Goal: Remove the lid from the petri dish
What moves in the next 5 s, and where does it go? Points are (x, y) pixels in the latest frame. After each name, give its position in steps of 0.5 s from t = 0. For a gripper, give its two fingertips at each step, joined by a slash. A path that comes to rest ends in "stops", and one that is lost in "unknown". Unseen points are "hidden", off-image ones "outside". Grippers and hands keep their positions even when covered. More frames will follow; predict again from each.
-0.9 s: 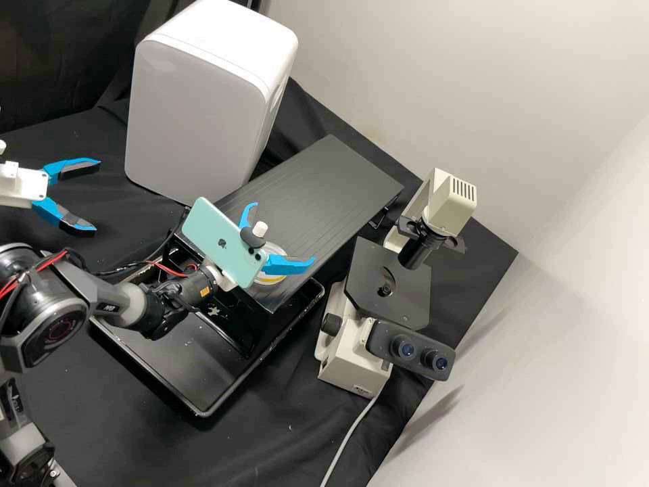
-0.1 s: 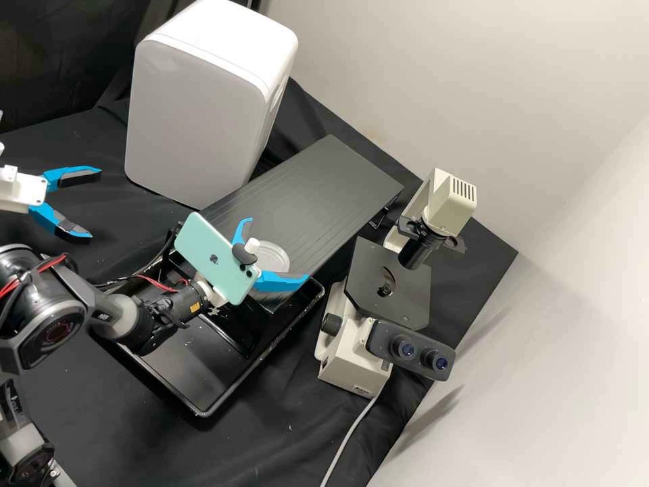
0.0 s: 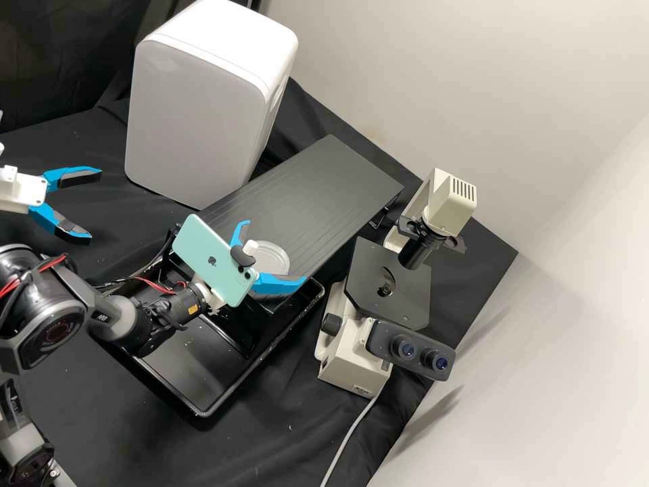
clear round petri dish lid: (264, 262) (264, 262) (264, 262) (264, 262) (264, 262) (265, 261) (268, 259) (266, 252) (240, 229) (236, 230) (235, 233)
right gripper: (250, 220)/(307, 278) (247, 225)/(304, 282) (246, 226)/(301, 283) (249, 228)/(301, 280) (254, 229)/(298, 276) (255, 229)/(300, 274) (259, 226)/(304, 273) (256, 219)/(301, 267) (226, 198)/(276, 237) (222, 199)/(272, 237) (221, 203)/(271, 240)

